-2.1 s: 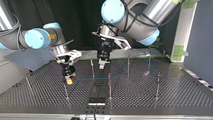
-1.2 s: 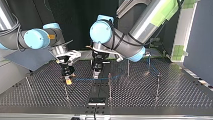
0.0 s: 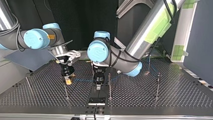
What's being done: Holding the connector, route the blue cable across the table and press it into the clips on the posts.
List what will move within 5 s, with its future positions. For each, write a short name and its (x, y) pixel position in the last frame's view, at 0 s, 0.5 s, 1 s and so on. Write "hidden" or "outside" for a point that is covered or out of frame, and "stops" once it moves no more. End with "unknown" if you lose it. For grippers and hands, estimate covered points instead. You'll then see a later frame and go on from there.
robot's left gripper: (98, 87) (97, 85) (96, 76) (99, 71) (101, 66) (103, 55) (99, 57) (97, 58) (97, 59) (98, 63) (100, 69)
robot's right gripper: (72, 80) (71, 79) (73, 78) (75, 71) (78, 65) (83, 58) (81, 58) (78, 58) (78, 57) (75, 59) (71, 61)

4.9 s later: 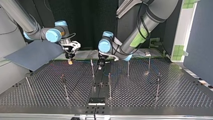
robot's left gripper: (100, 69) (101, 69) (99, 65) (96, 59) (88, 54) (83, 49) (80, 52) (76, 59) (79, 61) (82, 62) (83, 65)
robot's right gripper: (72, 61) (68, 63) (68, 63) (67, 63) (63, 64) (60, 64) stops

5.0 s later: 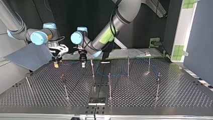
blue cable with connector: (115, 75) (115, 75) (115, 75) (115, 75) (115, 75) (114, 75) (112, 75) (112, 76) (112, 76) (111, 76) (110, 75)
robot's left gripper: (83, 65) (83, 65) (83, 65) (84, 64) (84, 65) (82, 66) (79, 67) (77, 68) (76, 72) (79, 81) (80, 82)
robot's right gripper: (59, 64) (59, 64) (59, 64) (59, 64) (59, 64) (51, 72) (42, 75) (44, 75) (45, 76) (43, 78) (41, 79)

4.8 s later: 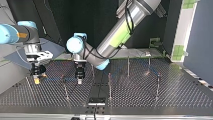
robot's left gripper: (80, 83) (78, 80) (78, 78) (78, 74) (77, 74) (83, 76) (87, 71) (92, 59) (97, 53) (103, 46) (108, 38)
robot's right gripper: (41, 79) (41, 79) (42, 79) (42, 79) (42, 79) (44, 79) (46, 78) stops

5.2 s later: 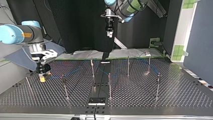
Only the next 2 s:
robot's left gripper: (110, 36) (113, 31) stops

